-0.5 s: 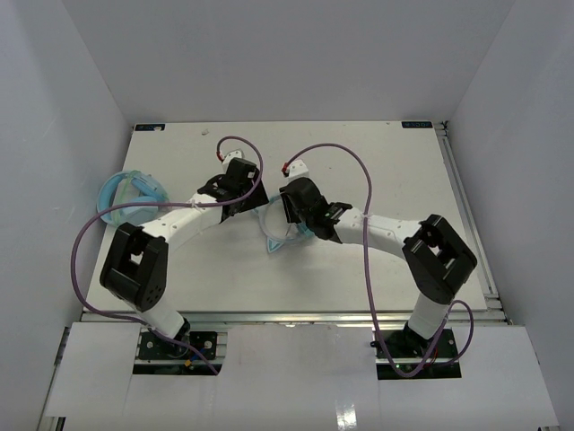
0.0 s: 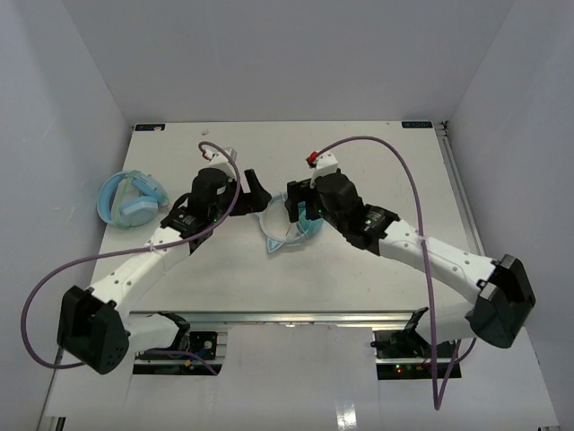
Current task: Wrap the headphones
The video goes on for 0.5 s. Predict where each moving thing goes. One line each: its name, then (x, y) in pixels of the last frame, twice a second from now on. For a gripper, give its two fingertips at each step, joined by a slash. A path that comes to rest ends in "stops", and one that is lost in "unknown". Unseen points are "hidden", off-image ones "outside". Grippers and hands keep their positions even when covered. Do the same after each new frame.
robot's left gripper: (244, 198)/(270, 196) (246, 231)/(267, 235)
robot's right gripper: (286, 203)/(314, 194) (337, 233)/(365, 227)

